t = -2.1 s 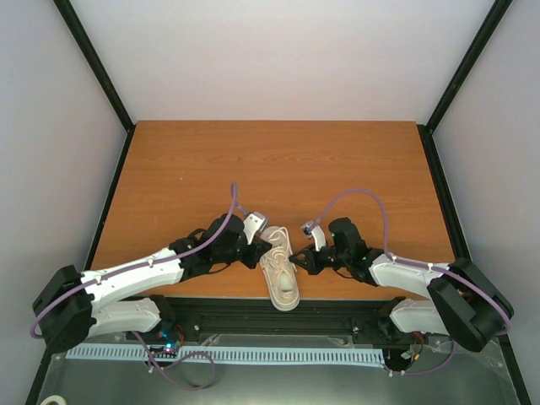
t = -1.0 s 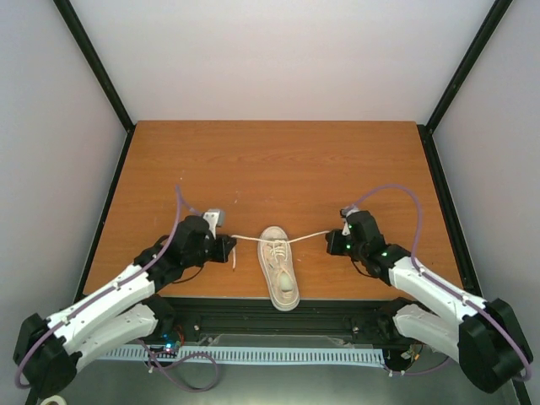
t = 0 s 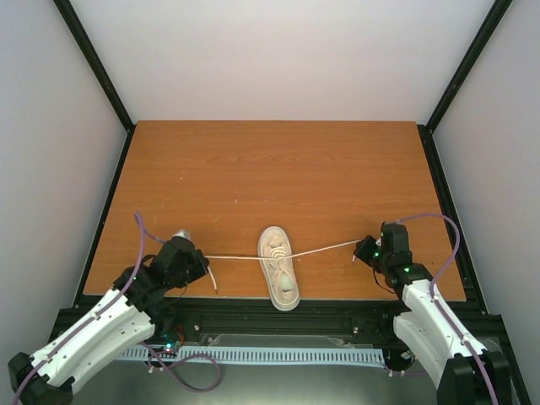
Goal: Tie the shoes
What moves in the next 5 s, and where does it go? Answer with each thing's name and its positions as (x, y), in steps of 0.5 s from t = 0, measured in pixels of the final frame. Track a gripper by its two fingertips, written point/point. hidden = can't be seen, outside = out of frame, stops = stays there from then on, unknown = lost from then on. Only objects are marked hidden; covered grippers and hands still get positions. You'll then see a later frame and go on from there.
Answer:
beige lace-up sneaker: (279, 267) (281, 261) (283, 255) (283, 247) stops
robot's left gripper: (205, 261)/(206, 261) (233, 269)/(234, 269) (260, 268)/(261, 268) (264, 249)/(265, 249) (251, 244)/(251, 244) (220, 252)/(245, 254) (245, 238)/(260, 248) (255, 241)/(265, 250) (267, 242)/(270, 245) (273, 237)/(273, 237) (278, 242)/(278, 242)
robot's right gripper: (359, 244)/(359, 245) (321, 248)/(321, 249) (292, 256)/(292, 256) (295, 238)/(295, 238) (302, 237)/(302, 237) (323, 238)/(323, 238) (322, 240)/(322, 240) (320, 239)/(320, 239) (320, 240)/(320, 240) (322, 243)/(322, 243) (322, 244)/(323, 244)

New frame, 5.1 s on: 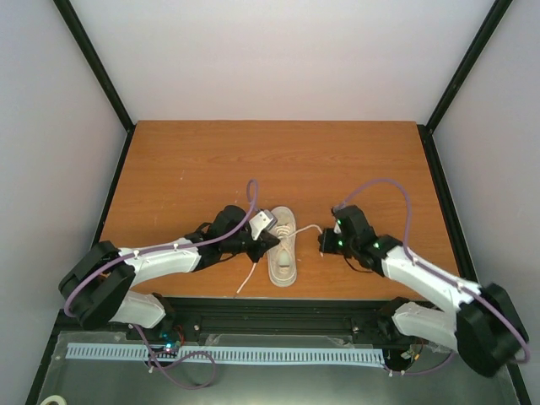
robot's left gripper: (279, 241)/(279, 242) (279, 239)/(279, 239) (279, 238)/(280, 238) (281, 239)/(281, 239) (281, 241)/(281, 241) (278, 240)/(278, 240) (279, 239)/(279, 239) (281, 236)/(281, 236) (281, 234)/(281, 234) (252, 217)/(265, 220) (241, 234)/(252, 233)
robot's right gripper: (319, 237)/(319, 237) (264, 205)/(270, 205) (288, 214)/(306, 214) (281, 248)/(295, 238) (276, 248)/(288, 235) (274, 246)/(282, 236) (268, 247)/(277, 236) (274, 241)/(282, 233) (279, 236)/(280, 236) stops

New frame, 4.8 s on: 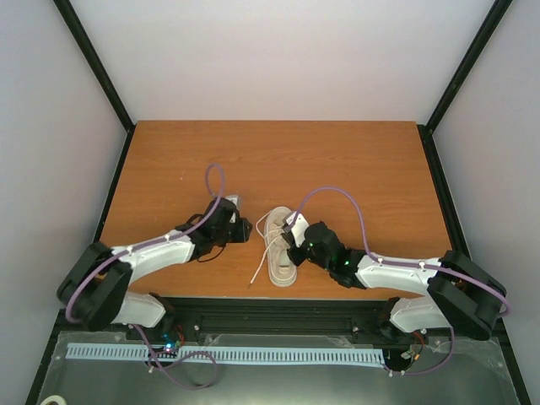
robot's left gripper: (240, 227)/(251, 226) (246, 232)/(256, 230) (252, 225)/(261, 223) (257, 221)/(262, 221) (247, 227)/(247, 227) (252, 232)/(252, 232) (271, 267)/(271, 267) (286, 267)/(286, 267) (289, 259)/(293, 264) (256, 230)/(274, 240) (266, 228)/(281, 231)

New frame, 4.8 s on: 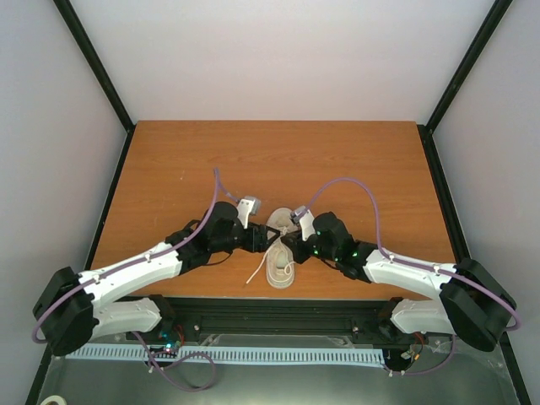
robot's left gripper: (262, 228)/(279, 232) (272, 228)/(284, 229) (278, 230)/(281, 231) (282, 232)/(285, 232) (279, 231)/(279, 231) (274, 233)/(275, 233) (272, 233)/(272, 233) stops
robot's right gripper: (282, 238)/(282, 238) (279, 240)/(279, 240) (278, 241)/(278, 241) (279, 241)/(279, 240) (278, 241)/(292, 230) (279, 261)/(293, 249) (285, 265)/(285, 265) (287, 256)/(297, 249) (274, 245)/(284, 241) (267, 251)/(277, 246) (264, 267)/(279, 259)

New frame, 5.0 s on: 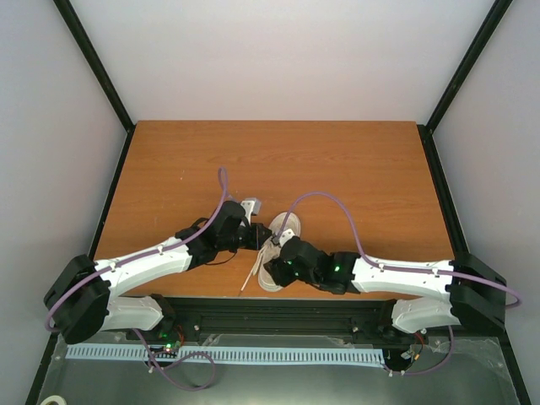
robot's left gripper: (270, 232)/(270, 232) (270, 232)/(270, 232) (270, 232)/(271, 232) (272, 231)/(273, 232) (273, 231)/(274, 231) (253, 232)/(268, 234) (244, 259)/(256, 260) (254, 264)/(255, 264) (262, 252)/(263, 252) (282, 271)/(282, 271) (288, 266)/(292, 272)
robot's right gripper: (265, 266)/(280, 257) (268, 241)/(282, 231) (268, 245)/(278, 235) (269, 243)/(275, 236) (270, 238)/(272, 236) stops

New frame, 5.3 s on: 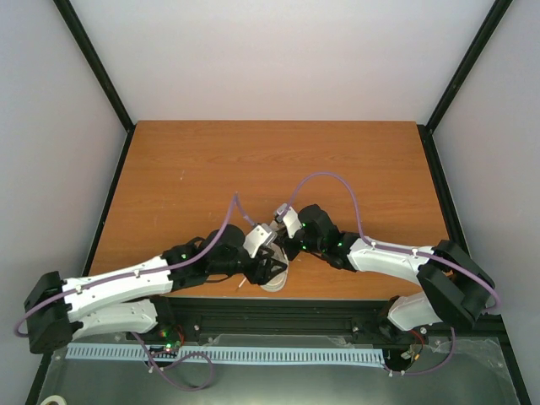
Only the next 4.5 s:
robot's left gripper: (274, 254)/(286, 268) (250, 230)/(263, 233) (263, 229)/(272, 230) (267, 230)/(274, 230) (272, 229)/(273, 229) (271, 228)/(272, 228) (271, 228)/(271, 228) (271, 228)/(271, 228) (272, 230)/(273, 230) (277, 249)/(277, 249)
robot's right gripper: (270, 237)/(270, 237) (269, 238)/(270, 238) (269, 238)/(269, 238) (269, 237)/(269, 237) (270, 237)/(273, 234) (281, 238)/(294, 228) (273, 263)/(282, 256) (276, 264)/(279, 262) (283, 263)/(284, 263) (295, 256)/(295, 256)

